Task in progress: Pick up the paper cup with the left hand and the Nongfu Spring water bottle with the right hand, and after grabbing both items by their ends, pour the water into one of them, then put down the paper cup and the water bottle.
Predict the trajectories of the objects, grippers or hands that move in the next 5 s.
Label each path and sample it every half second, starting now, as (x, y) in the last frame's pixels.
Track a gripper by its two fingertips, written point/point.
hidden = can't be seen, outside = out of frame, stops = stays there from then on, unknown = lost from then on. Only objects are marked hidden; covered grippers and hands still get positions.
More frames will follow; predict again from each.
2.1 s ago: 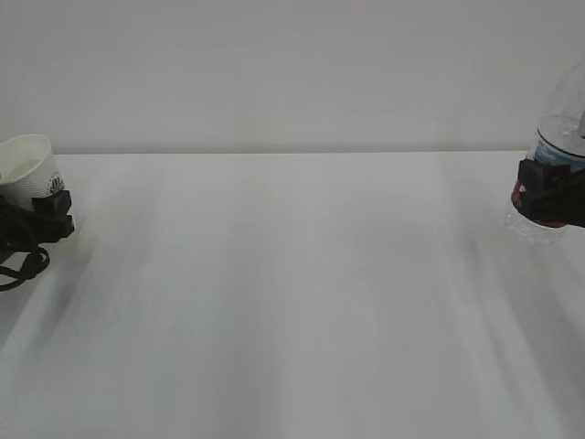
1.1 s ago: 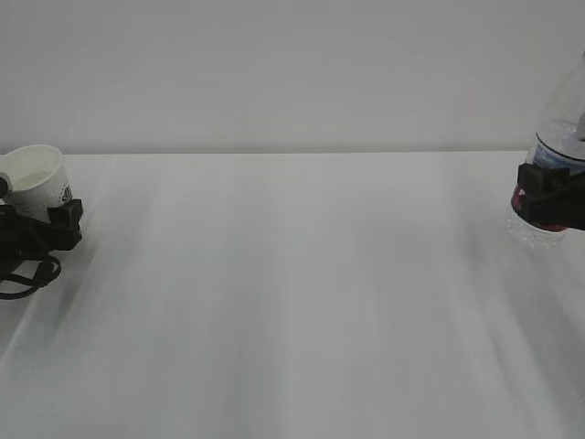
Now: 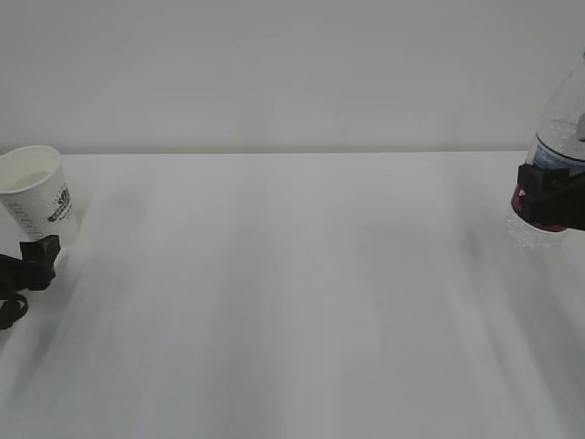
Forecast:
clear water bottle with red label: (559, 158) (559, 158) (559, 158) (560, 155) (553, 152) (543, 150) (532, 147) (520, 144) (512, 148) (508, 158) (507, 158)
robot's left gripper: outside/(53, 240) outside/(34, 225) outside outside outside outside outside outside outside stops
robot's right gripper: (523, 177)/(566, 171) (523, 177)/(566, 171) (523, 177)/(566, 171) (523, 176)/(566, 170) (525, 171)/(569, 166) (510, 163)/(552, 159) (497, 168)/(537, 164) (485, 166)/(523, 162) (479, 173)/(516, 169) (477, 178)/(513, 174) (469, 172)/(520, 168)

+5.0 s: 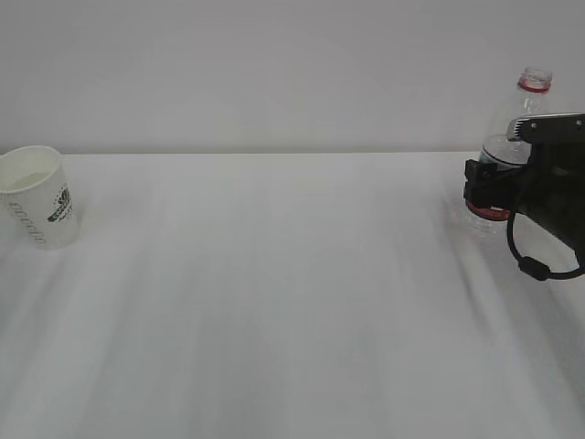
robot's right gripper: (469, 172)/(520, 168) (481, 132)/(535, 128) (493, 113)/(549, 109) (513, 112)/(572, 107) (534, 112)/outside (558, 105)/outside outside outside outside outside outside

